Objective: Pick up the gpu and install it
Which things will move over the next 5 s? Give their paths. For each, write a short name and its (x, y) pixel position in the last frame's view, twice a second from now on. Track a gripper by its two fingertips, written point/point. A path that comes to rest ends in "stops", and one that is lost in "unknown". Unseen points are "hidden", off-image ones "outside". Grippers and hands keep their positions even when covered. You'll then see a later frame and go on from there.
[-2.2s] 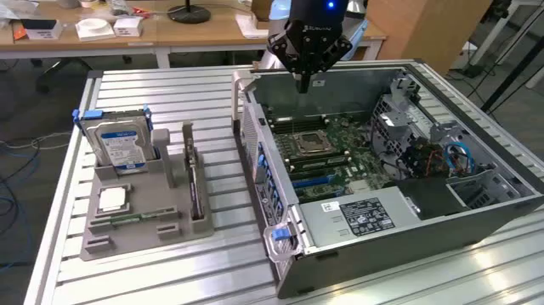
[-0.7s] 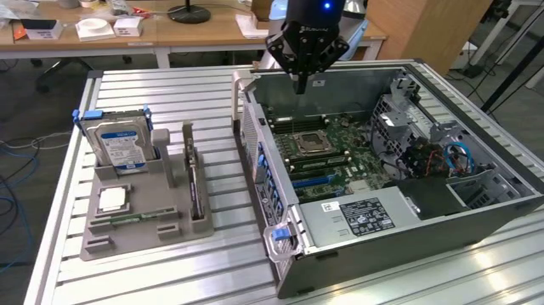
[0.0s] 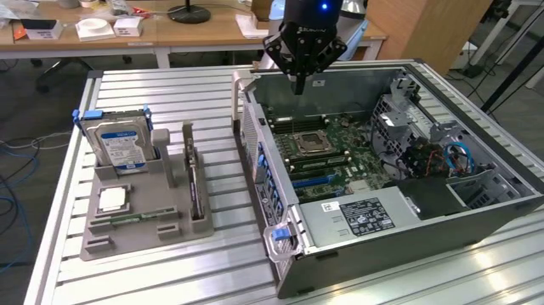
gripper: (296, 91)/(296, 91) (295, 92)/(294, 92) (293, 92)/(292, 92) (289, 93)/(289, 93) (286, 93)/(286, 94) (284, 94)/(284, 94) (282, 94)/(282, 94) (280, 95)/(280, 95) (278, 95)/(278, 95) (276, 96)/(276, 96) (273, 96)/(273, 96)

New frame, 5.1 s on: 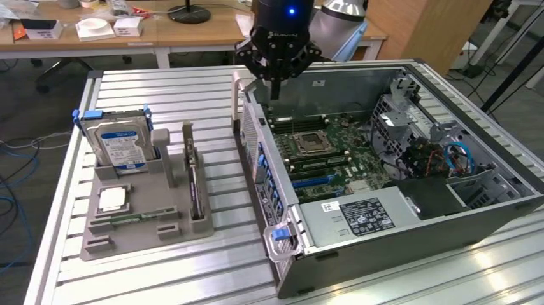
gripper: (272, 96)/(272, 96) (269, 97)/(269, 97) (266, 98)/(266, 98) (263, 98)/(263, 98) (259, 99)/(259, 99) (255, 100)/(255, 100) (251, 100)/(251, 100) (247, 101)/(247, 101) (244, 102)/(243, 102) (240, 102)/(240, 102) (236, 103)/(235, 103)

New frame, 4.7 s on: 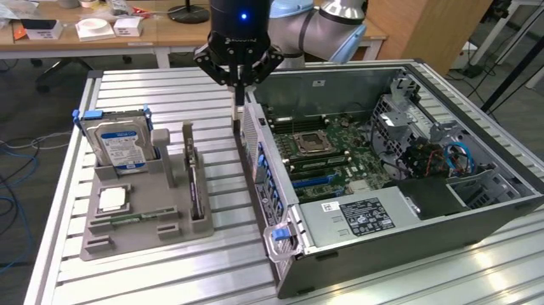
gripper: (239, 103)/(238, 103) (234, 103)/(234, 103) (230, 104)/(229, 104) (225, 105)/(224, 105) (219, 106)/(219, 106) (214, 107)/(214, 107) (209, 108)/(209, 108) (205, 108)/(204, 108) (200, 109)/(199, 109) (195, 110)/(194, 110) (190, 111)/(189, 111)

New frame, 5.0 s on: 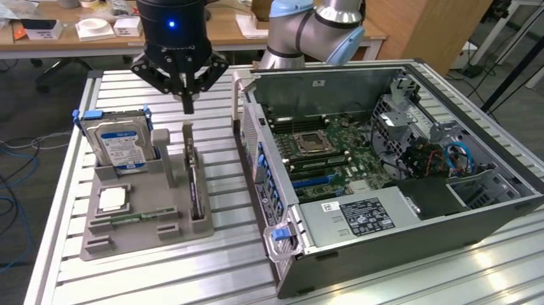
gripper: (190, 111)/(189, 111) (185, 112)/(184, 112) (180, 113)/(180, 113) (178, 113)/(178, 113) (178, 113)/(178, 113) (178, 113)/(178, 113) (180, 113)/(176, 113) (186, 113)/(170, 114) (190, 112)/(165, 113) stops

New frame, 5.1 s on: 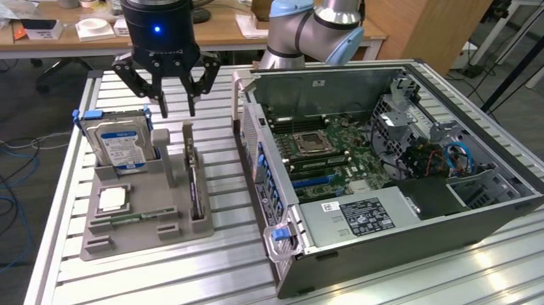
gripper: (191, 114)/(166, 115) (193, 115)/(169, 116) (195, 116)/(171, 118) (196, 118)/(172, 119) (197, 120)/(173, 121) (198, 122)/(174, 123) (198, 124)/(174, 126) (199, 126)/(175, 128) (199, 128)/(175, 130) (200, 130)/(176, 132) (200, 133)/(177, 134)

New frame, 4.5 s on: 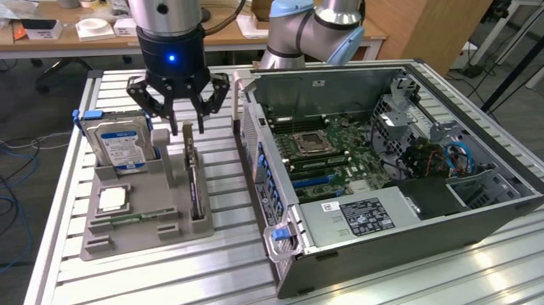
gripper: (200, 130)/(176, 132) (200, 133)/(177, 134) (201, 135)/(177, 136) (202, 137)/(178, 138) (202, 139)/(179, 141) (203, 141)/(179, 143) (203, 144)/(180, 146) (203, 147)/(180, 149) (204, 150)/(180, 152) (204, 152)/(181, 154) (204, 154)/(181, 156)

